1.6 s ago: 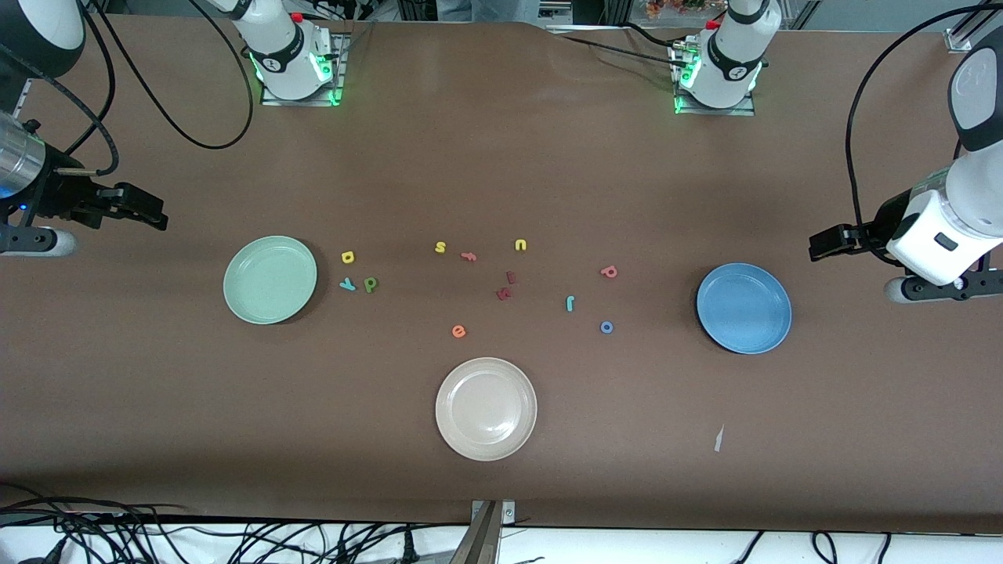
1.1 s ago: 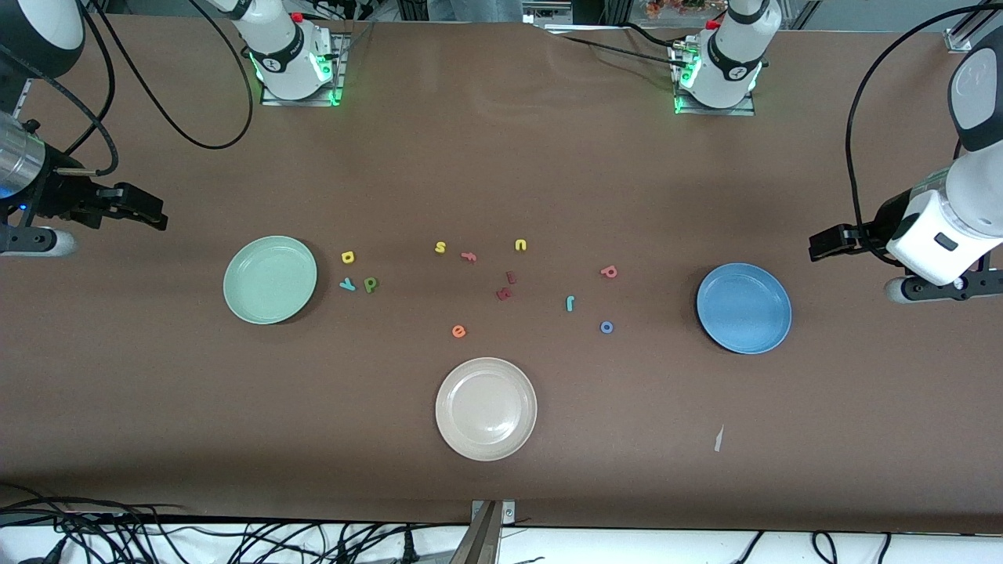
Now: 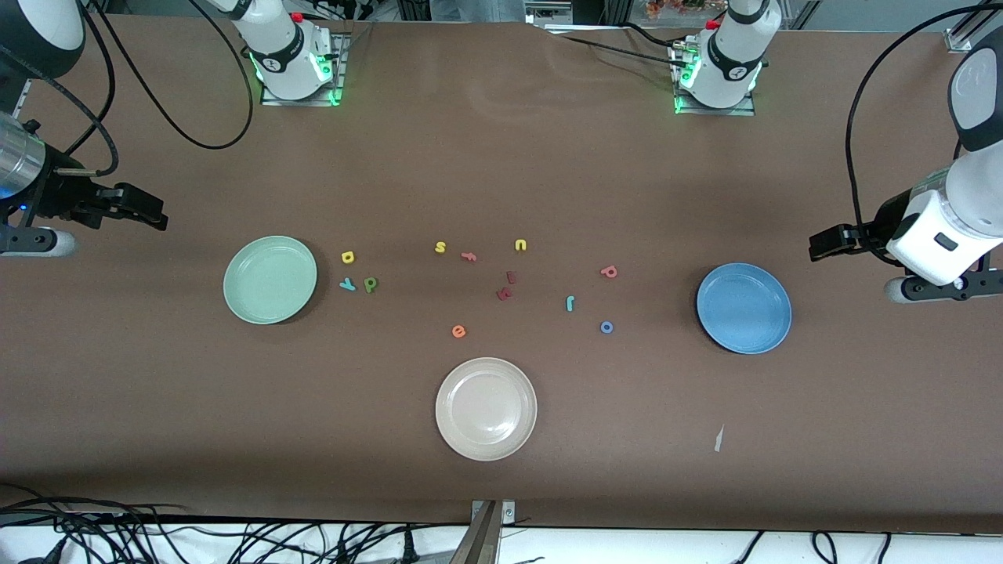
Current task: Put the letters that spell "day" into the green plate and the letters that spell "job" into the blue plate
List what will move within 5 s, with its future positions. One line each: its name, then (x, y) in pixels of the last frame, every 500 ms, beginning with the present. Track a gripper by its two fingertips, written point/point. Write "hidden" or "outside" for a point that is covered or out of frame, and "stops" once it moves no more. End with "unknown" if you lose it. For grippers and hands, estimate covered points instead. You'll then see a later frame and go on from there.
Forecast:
robot's left gripper: (812, 254)/(872, 249) (812, 254)/(871, 250) (811, 254)/(871, 250) (780, 253)/(838, 251) (692, 272)/(746, 273) (612, 314)/(660, 311) (592, 335)/(634, 331) (586, 326)/(626, 321) (587, 323)/(622, 319) stops
robot's right gripper: (103, 223)/(163, 225) (103, 223)/(163, 225) (103, 223)/(163, 225) (103, 223)/(163, 225) (103, 223)/(163, 225) (103, 224)/(163, 225) (111, 224)/(172, 224) (111, 225)/(170, 229) (156, 232)/(214, 232) (204, 253)/(260, 252) (249, 276)/(300, 273)

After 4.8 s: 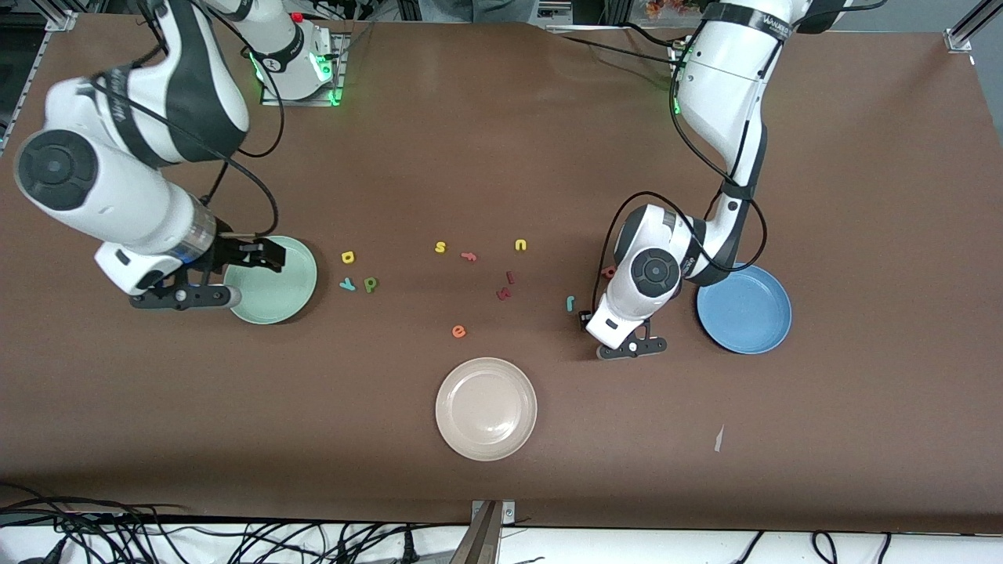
yellow letter d: (348, 257) (348, 257) (348, 257) (348, 257) (348, 257) (348, 257) hidden hidden hidden hidden (274, 287)
robot's left gripper: (588, 327)/(616, 323) (592, 328)/(613, 325) (596, 328)/(608, 327) (603, 329)/(615, 328) (675, 315)/(688, 317) (726, 294)/(739, 296) (707, 289)/(742, 297) (621, 258)/(653, 287) (605, 260)/(627, 295) (589, 254)/(609, 289) (593, 252)/(612, 287)
robot's right gripper: (223, 268)/(277, 267) (286, 265)/(332, 260) (312, 258)/(354, 247) (316, 256)/(354, 241) (326, 258)/(363, 242) (334, 262)/(367, 246) (337, 263)/(365, 249) (338, 264)/(355, 255) (342, 262)/(352, 257) (312, 266)/(323, 260) (261, 274)/(277, 265)

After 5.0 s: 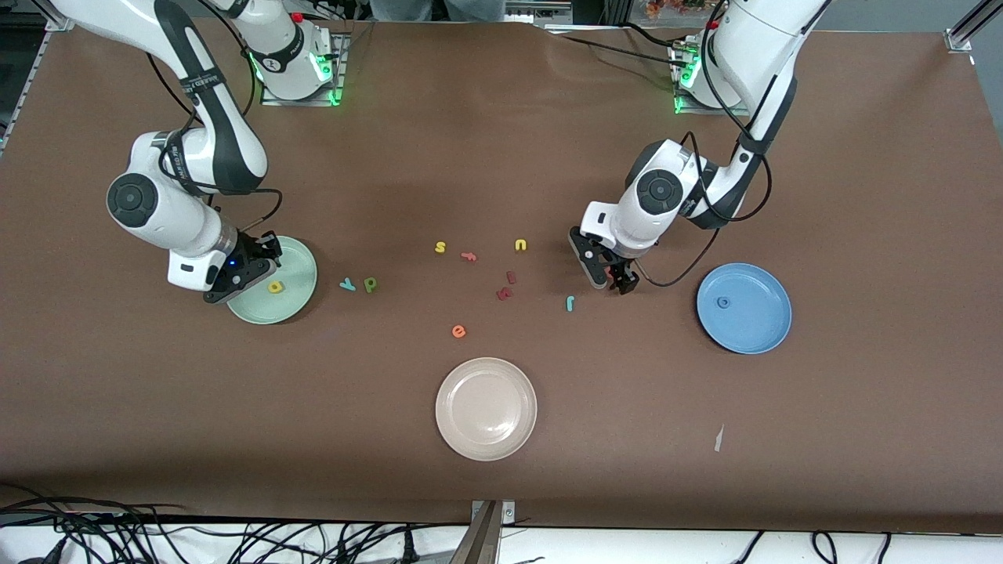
teal letter y: (348, 284) (348, 284) hidden (348, 284) (348, 284) (348, 284) (348, 284) (348, 284) (347, 285) hidden (276, 306)
red letter b: (610, 271) (610, 271) (611, 271) hidden hidden hidden (735, 310) stops
robot's left gripper: (593, 252)/(612, 287) (596, 252)/(614, 285) (603, 265)/(613, 284) (612, 275)/(617, 285) (687, 296)/(695, 306) (753, 304)/(764, 312) (733, 300)/(753, 306) (677, 301)/(719, 303) (594, 299)/(636, 297) (556, 304)/(597, 300) (549, 300)/(586, 299)
robot's right gripper: (260, 274)/(276, 264) (269, 286)/(293, 272) (334, 295)/(356, 277) (335, 293)/(357, 277) (336, 289)/(357, 273) (339, 289)/(355, 277) (340, 289)/(354, 278) (343, 287)/(352, 280) (343, 288)/(352, 281) (310, 291)/(320, 284) (261, 292)/(280, 279)

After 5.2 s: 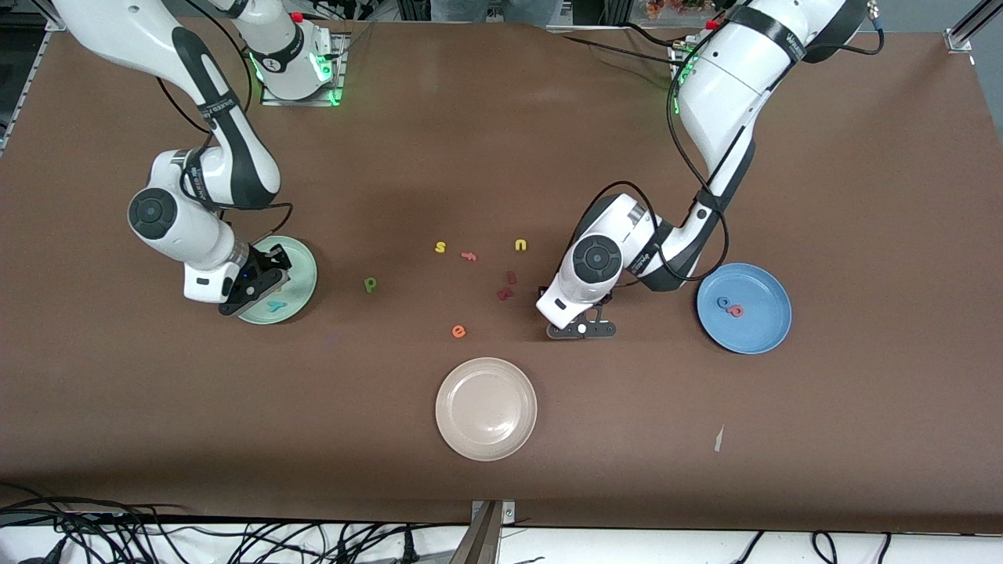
green letter a: (370, 284) (370, 284) hidden hidden hidden hidden hidden hidden hidden (269, 264) (271, 254)
robot's left gripper: (550, 302)/(585, 301) (560, 304)/(579, 304) (570, 306)/(575, 306) (659, 314)/(664, 315) (712, 305)/(717, 307) (727, 310)/(732, 311) (737, 309)/(770, 316) (779, 294)/(834, 301) (787, 273)/(849, 280) (790, 269)/(853, 274) (801, 270)/(862, 274)
robot's right gripper: (265, 292)/(286, 278) (322, 295)/(345, 284) (352, 293)/(375, 285) (359, 293)/(382, 286) (360, 292)/(381, 285) (362, 291)/(377, 286) (364, 290)/(375, 287) (361, 290)/(372, 286) (289, 282)/(300, 277) (223, 272)/(257, 260) (170, 281)/(220, 271)

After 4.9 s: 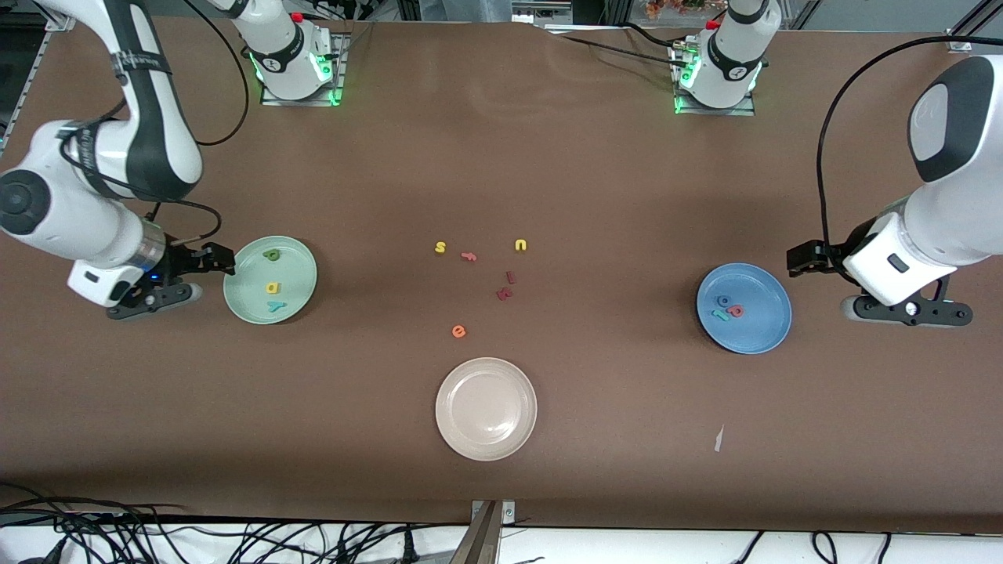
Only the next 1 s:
robot's left gripper: (792, 271)/(853, 275) (816, 269)/(876, 274) (818, 268)/(877, 272)
robot's right gripper: (184, 284)/(231, 271) (135, 260)/(190, 256) (112, 239)/(170, 239)

